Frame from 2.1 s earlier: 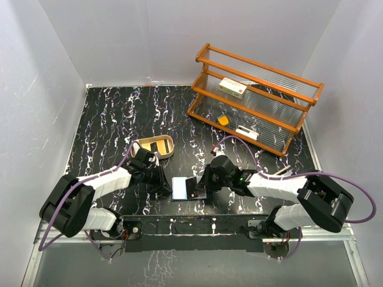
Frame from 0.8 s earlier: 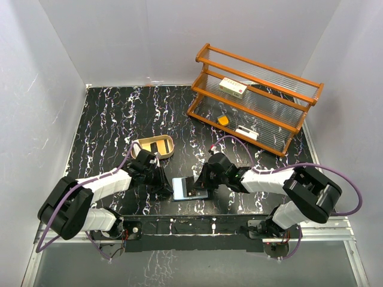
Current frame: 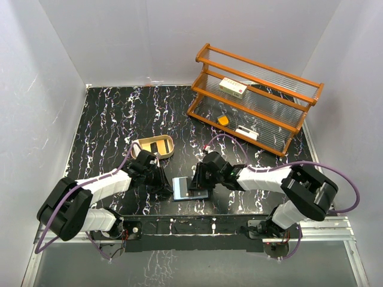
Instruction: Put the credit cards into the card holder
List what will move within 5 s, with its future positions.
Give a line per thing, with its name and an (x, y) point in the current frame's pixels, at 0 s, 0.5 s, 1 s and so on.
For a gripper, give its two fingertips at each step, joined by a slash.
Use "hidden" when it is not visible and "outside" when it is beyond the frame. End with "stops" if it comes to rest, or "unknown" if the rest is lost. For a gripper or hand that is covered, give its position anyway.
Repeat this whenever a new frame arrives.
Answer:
robot's left gripper: (172, 192)/(173, 191) (172, 192)/(173, 191) (166, 190)/(173, 187) (151, 153)/(164, 150) (120, 146)/(126, 142) (115, 153)/(117, 150) (120, 152)/(121, 149) (124, 153)/(126, 151) (128, 156)/(129, 153) stops
robot's right gripper: (190, 187)/(194, 187) (186, 188)/(190, 189) (185, 187)/(193, 187) (188, 179)/(201, 178) (168, 154)/(182, 153) (143, 140)/(157, 139) (139, 145)/(154, 143) (135, 150)/(149, 147) (130, 149)/(144, 147) (129, 150)/(142, 149) (131, 150)/(142, 149)

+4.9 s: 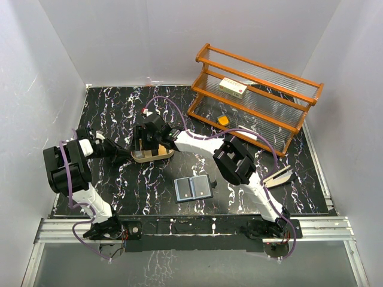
orange credit card: (141, 148) (141, 148) (142, 148) (143, 148) (143, 146) (145, 143) (154, 143) (161, 143) (161, 141) (161, 146) (167, 158)
robot's left gripper: (130, 155)/(131, 152) (131, 155)/(132, 153) (131, 156)/(132, 153) (131, 156)/(132, 153) (131, 156)/(132, 153) (122, 147)/(126, 141) (134, 137)/(140, 131) (149, 140)/(149, 134) (154, 138)/(154, 137) (155, 143)/(155, 142) (162, 154)/(162, 154)
robot's right gripper: (130, 150)/(142, 149) (135, 149)/(141, 149) (138, 149)/(142, 149) (138, 148)/(142, 148) (141, 146)/(143, 146) (145, 142)/(146, 142) (161, 139)/(162, 139) (170, 145)/(171, 145) (165, 141)/(166, 141) (168, 145)/(179, 147) (187, 160)/(204, 159)

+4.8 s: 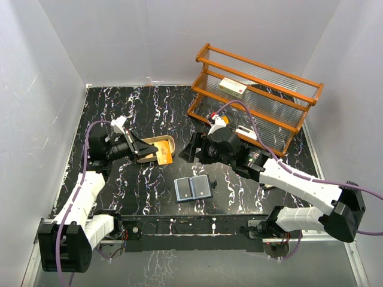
black card holder wallet: (193, 188) (193, 188) (193, 188) (193, 188) (191, 189) (190, 189) (189, 189) (189, 189) (188, 189) (185, 187) (182, 188)
black credit card: (184, 189) (184, 189) (184, 189) (183, 189) (182, 190) (181, 190) (180, 190) (180, 190) (179, 189) (176, 187) (173, 189)
orange credit card: (163, 153) (175, 168) (186, 178) (187, 183) (186, 186) stops
robot's left gripper: (158, 148)/(158, 148) (170, 163)/(171, 163) (183, 174)/(184, 173) (183, 178)/(183, 177) (182, 181)/(183, 180) (181, 183)/(182, 183) (179, 185)/(180, 184) (181, 183)/(181, 183) (182, 182)/(182, 182) (181, 180)/(182, 180) (178, 183)/(185, 179)
robot's right gripper: (180, 154)/(195, 154) (203, 170)/(214, 169) (211, 181)/(220, 179) (213, 186)/(216, 185) (211, 186)/(213, 186) (209, 186)/(212, 186) (209, 186)/(211, 186) (208, 187)/(210, 186) (208, 187)/(210, 186) (204, 188)/(206, 188) (204, 189)/(207, 189)

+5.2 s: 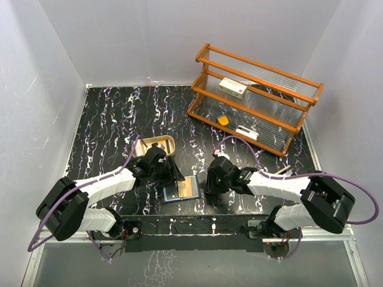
black card holder wallet: (181, 189) (181, 189) (181, 189) (181, 189) (181, 189) (181, 189) (181, 190) (181, 190) (181, 190) (184, 191) (190, 189)
robot's left gripper: (175, 183)/(184, 179) (173, 185)/(183, 181) (161, 187)/(175, 181) (168, 186)/(178, 182) (176, 185)/(186, 181) (180, 187)/(189, 182) (181, 188)/(190, 182) (166, 188)/(180, 182) (157, 194)/(172, 188) (166, 192)/(180, 186) (183, 183)/(192, 176)
robot's right gripper: (205, 190)/(209, 190) (201, 186)/(207, 186) (199, 185)/(204, 184) (201, 186)/(203, 186) (201, 187)/(203, 187) (200, 187)/(202, 187) (200, 187)/(202, 187) (198, 186)/(204, 185) (200, 185)/(202, 185) (199, 185)/(201, 185) (196, 187)/(198, 186)

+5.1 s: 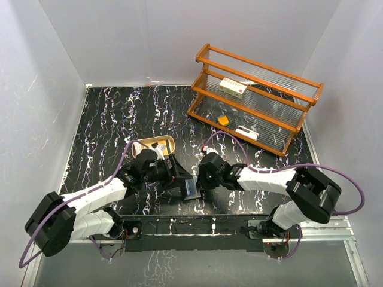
robot's left gripper: (183, 183)/(192, 177) (183, 186)/(189, 183) (184, 184)/(187, 183) (182, 185)/(190, 182) (182, 184)/(184, 183) (183, 184)/(185, 184) (184, 185)/(186, 184) (185, 187)/(186, 187) stops
robot's right gripper: (196, 187)/(198, 186) (196, 187)/(200, 187) (196, 184)/(205, 184) (197, 184)/(205, 184) (196, 184)/(204, 183) (193, 184)/(203, 184) (193, 186)/(201, 185) (192, 185)/(201, 185) (192, 185)/(200, 184) (194, 185)/(199, 184) (193, 181)/(201, 180)

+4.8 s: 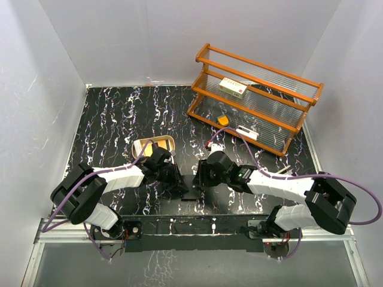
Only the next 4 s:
robot's left gripper: (187, 189)/(188, 189) (187, 189)/(188, 189) (187, 189)/(188, 189) (187, 189)/(188, 189) (187, 189)/(188, 189) (187, 189)/(188, 188) (187, 189)/(188, 188) (172, 166)/(186, 162) (156, 143)/(177, 140)
robot's right gripper: (194, 181)/(200, 180) (192, 184)/(198, 184) (191, 185)/(195, 185) (193, 186)/(195, 186) (193, 185)/(195, 185) (193, 186)/(195, 186) (193, 186)/(195, 186) (194, 173)/(203, 172) (202, 139)/(225, 139)

